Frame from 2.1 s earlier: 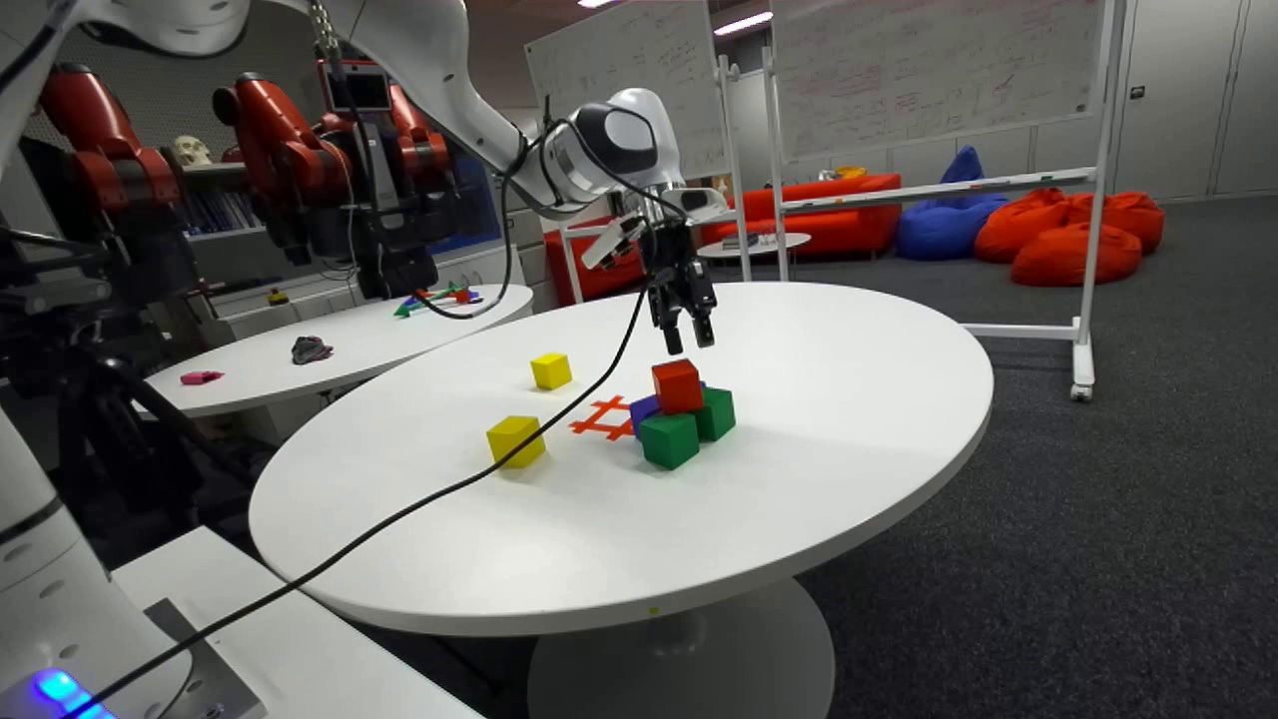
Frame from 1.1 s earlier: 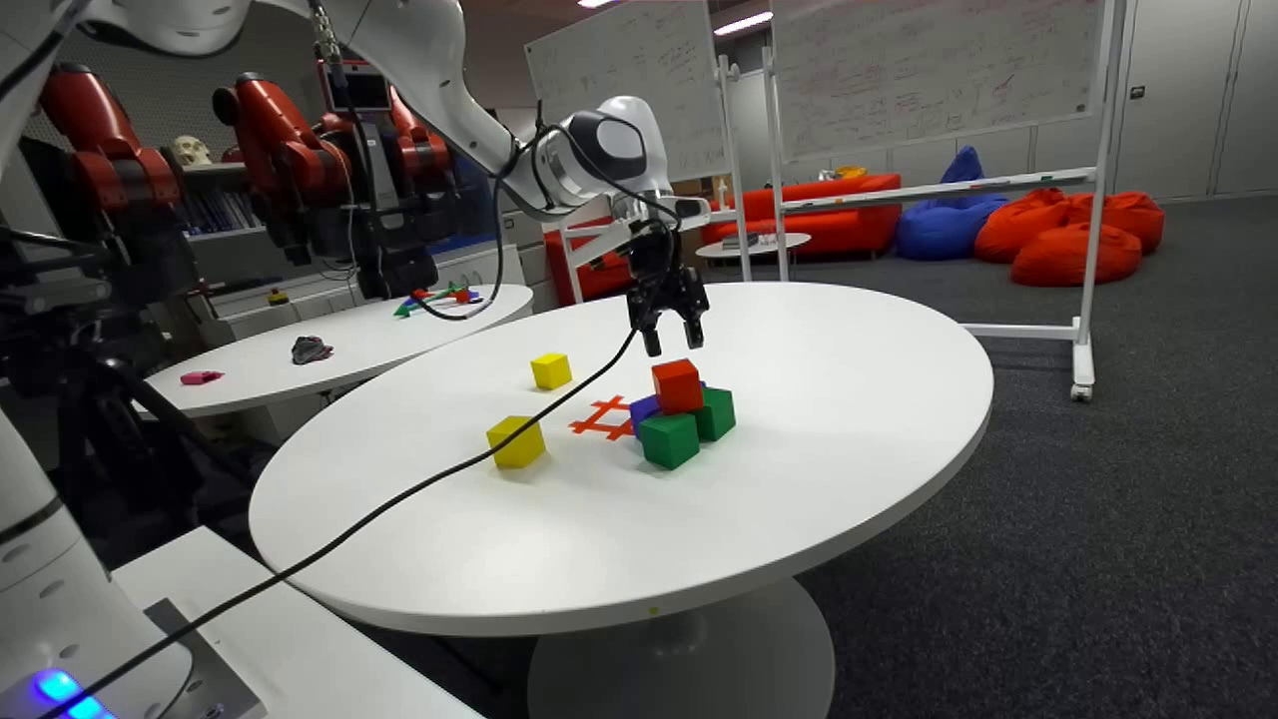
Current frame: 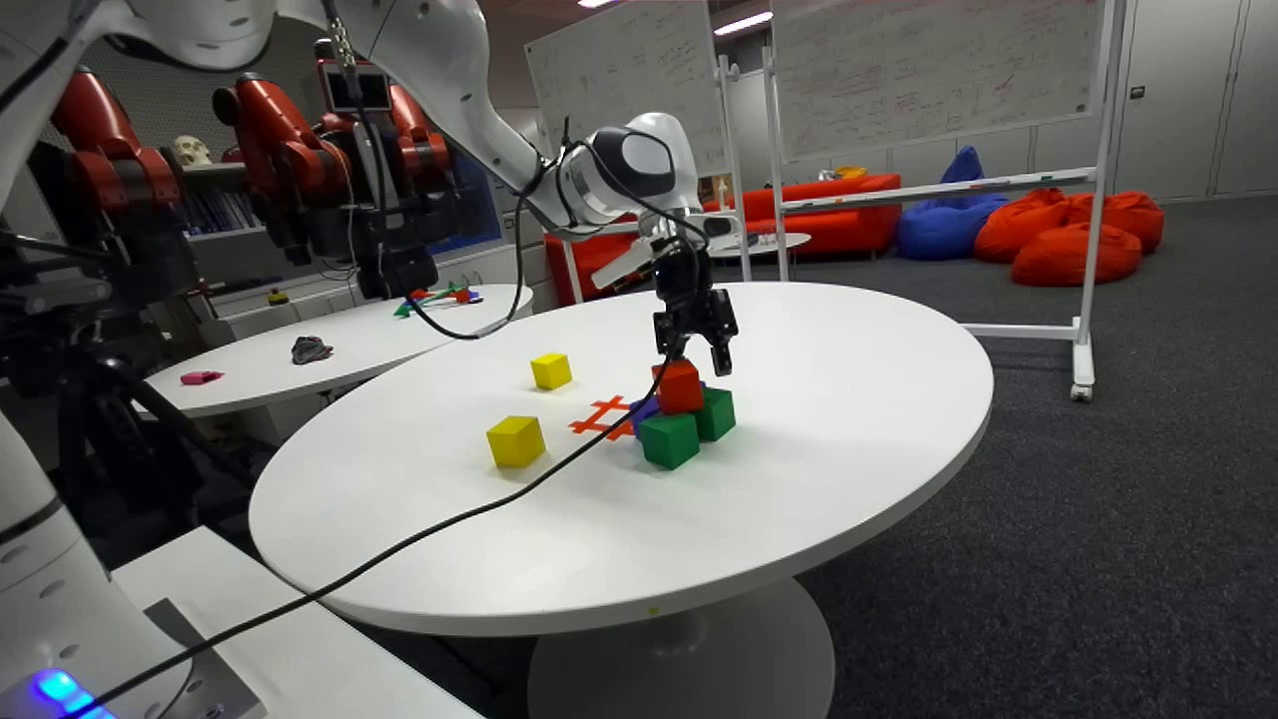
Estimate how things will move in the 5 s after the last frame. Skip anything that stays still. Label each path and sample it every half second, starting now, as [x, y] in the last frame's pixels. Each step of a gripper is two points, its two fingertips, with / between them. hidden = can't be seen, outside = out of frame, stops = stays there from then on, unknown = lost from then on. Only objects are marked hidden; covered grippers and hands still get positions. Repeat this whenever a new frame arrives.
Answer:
gripper: [725, 377]/[685, 384] [726, 377]/[686, 384] [725, 379]/[688, 385] [725, 388]/[693, 389] [706, 406]/[682, 391] [705, 405]/[682, 390] [705, 405]/[682, 390] [709, 404]/[686, 388] stops

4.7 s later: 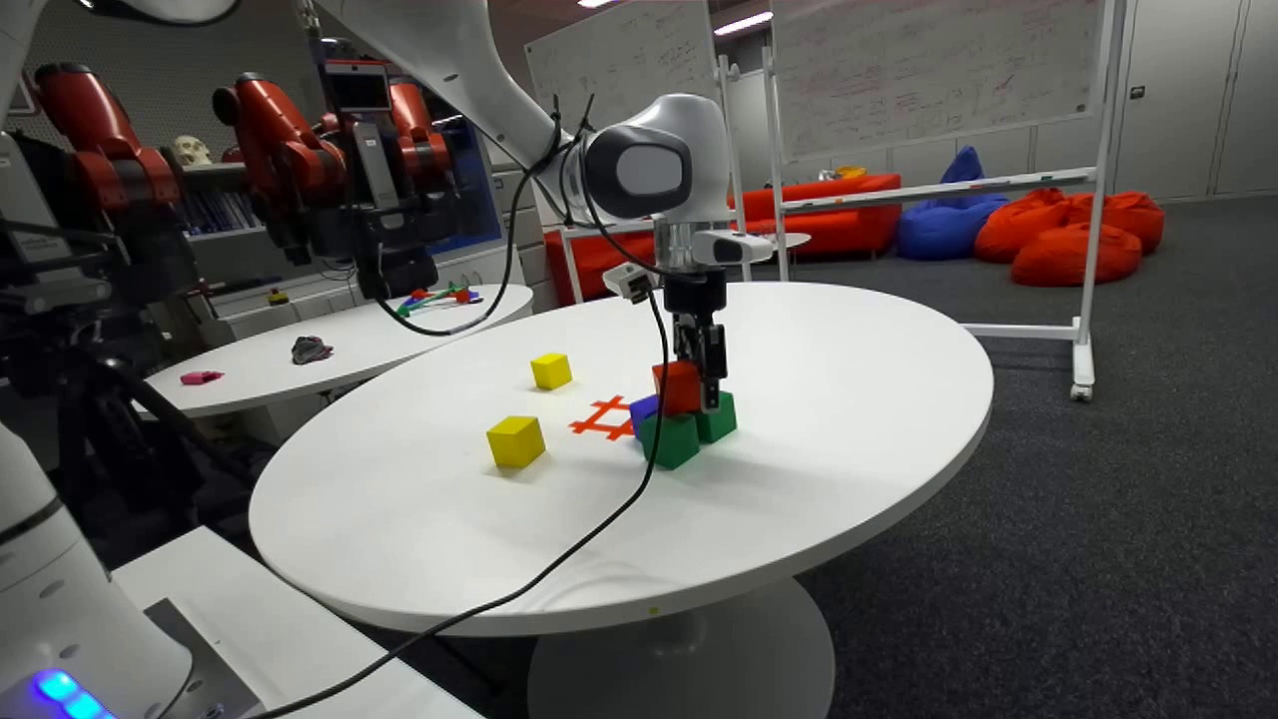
red cube: [677, 385] [677, 385] [677, 387] [677, 387] [677, 387] [679, 387] [682, 387] [686, 380] [685, 371] [675, 364] [664, 357]
gripper: [712, 413]/[691, 393] [711, 412]/[692, 393] [699, 414]/[685, 393] [696, 416]/[683, 395] [697, 415]/[684, 393] [698, 416]/[688, 400] [699, 412]/[691, 399] [707, 408]/[699, 394] [709, 392]/[701, 378] [698, 377]/[689, 364] [694, 375]/[683, 365]

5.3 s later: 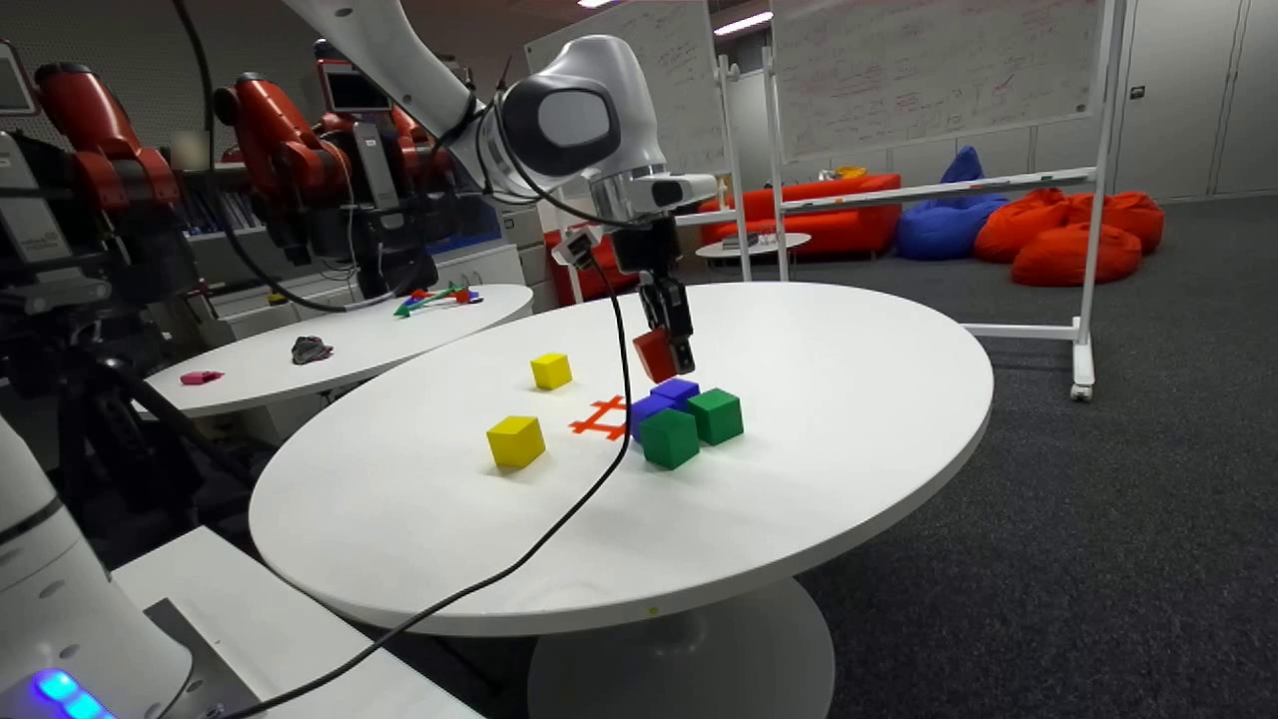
red cube: [659, 354] [651, 357] [649, 359] [652, 356] [652, 357] [656, 365] [668, 372] [682, 360] [685, 337] [685, 333] [676, 331]
gripper: [689, 373]/[677, 365] [678, 374]/[663, 369] [677, 374]/[660, 373] [683, 371]/[663, 371] [684, 367]/[663, 369] [684, 378]/[664, 378] [696, 385]/[677, 384] [717, 373]/[698, 374] [719, 344]/[700, 346] stops

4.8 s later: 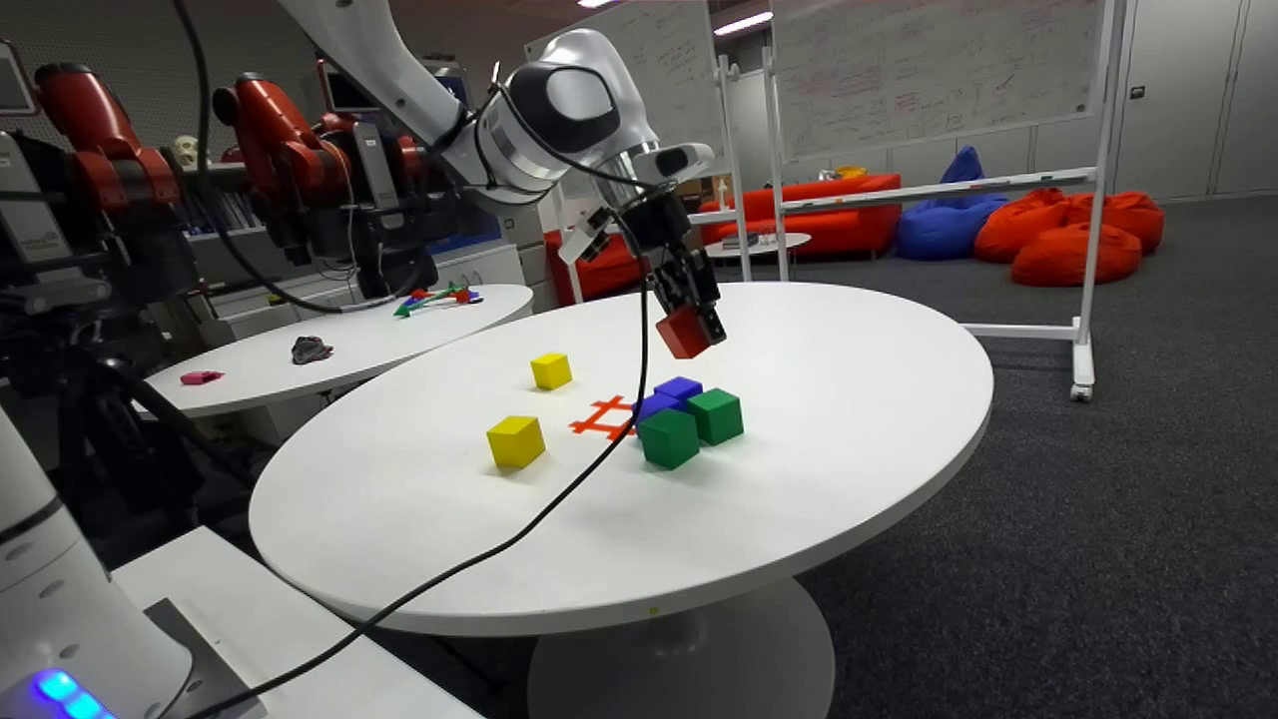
red cube: [685, 332] [661, 329] [640, 325] [628, 326] [625, 328] [625, 328] [621, 335] [608, 339] [604, 341] [607, 342] [610, 357]
gripper: [720, 343]/[702, 345] [695, 340]/[675, 343] [672, 334]/[650, 338] [657, 332]/[634, 338] [656, 335]/[633, 340] [656, 335]/[633, 341] [655, 340]/[631, 346] [636, 346]/[612, 352] [633, 347]/[607, 353] [634, 347]/[609, 353] [639, 363]/[613, 371]

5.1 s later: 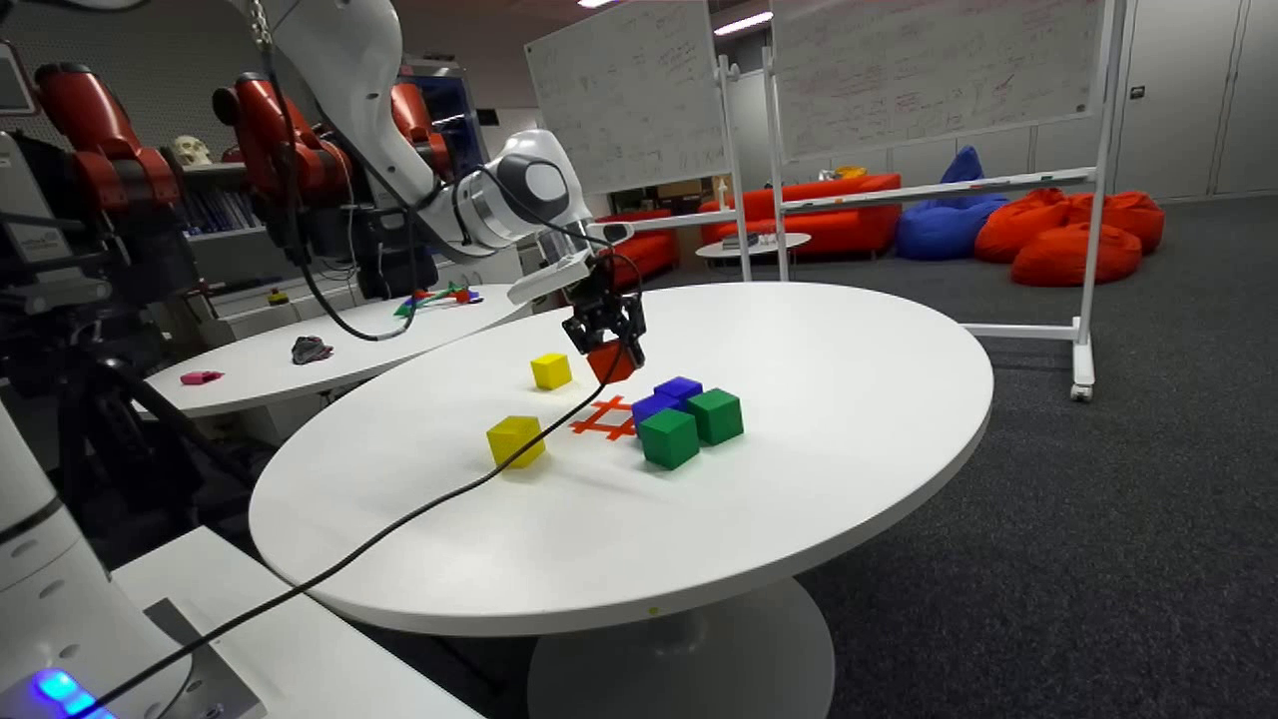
red cube: [611, 359] [609, 389] [607, 397] stops
gripper: [640, 367]/[614, 374] [640, 395]/[612, 402] [636, 403]/[609, 409] [633, 402]/[606, 408] [628, 399]/[601, 406] [630, 397]/[599, 405] [635, 390]/[590, 402] [635, 390]/[590, 402] [635, 390]/[590, 402] [634, 376]/[588, 390] [604, 304]/[562, 332]

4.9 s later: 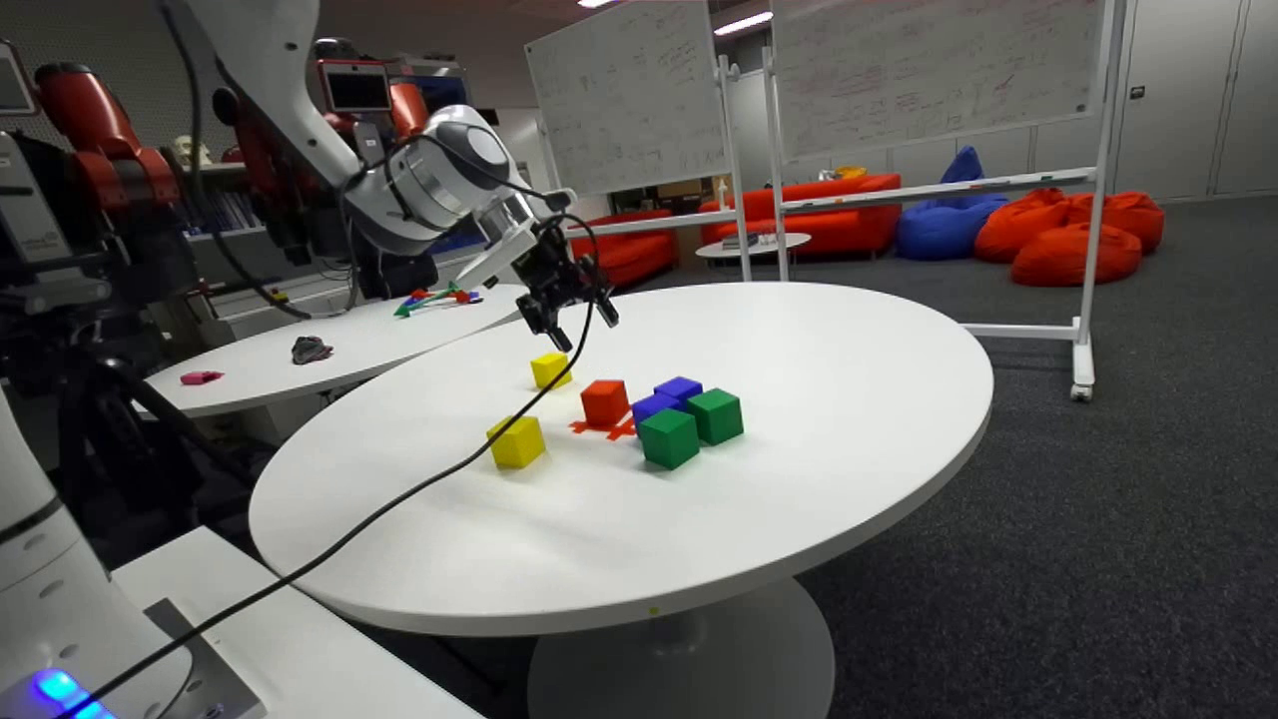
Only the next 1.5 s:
gripper: [616, 327]/[572, 351] [569, 260]/[531, 295] [555, 250]/[517, 287] [555, 251]/[518, 288]

